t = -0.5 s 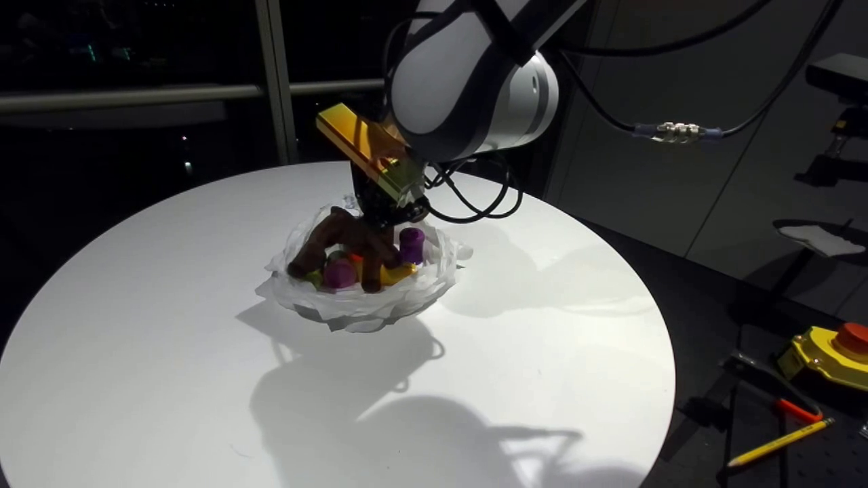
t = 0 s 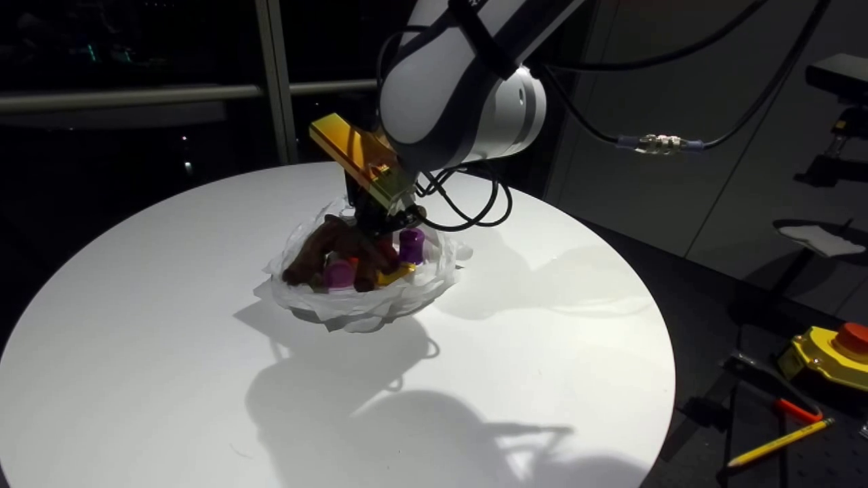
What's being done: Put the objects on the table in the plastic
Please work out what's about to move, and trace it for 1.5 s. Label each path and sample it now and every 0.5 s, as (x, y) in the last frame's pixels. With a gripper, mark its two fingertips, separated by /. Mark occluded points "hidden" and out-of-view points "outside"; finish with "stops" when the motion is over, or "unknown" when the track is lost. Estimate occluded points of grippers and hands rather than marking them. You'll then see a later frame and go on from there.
gripper: (365, 240)/(359, 235) (378, 239)/(350, 214) (439, 202)/(381, 167) (575, 217)/(497, 193)

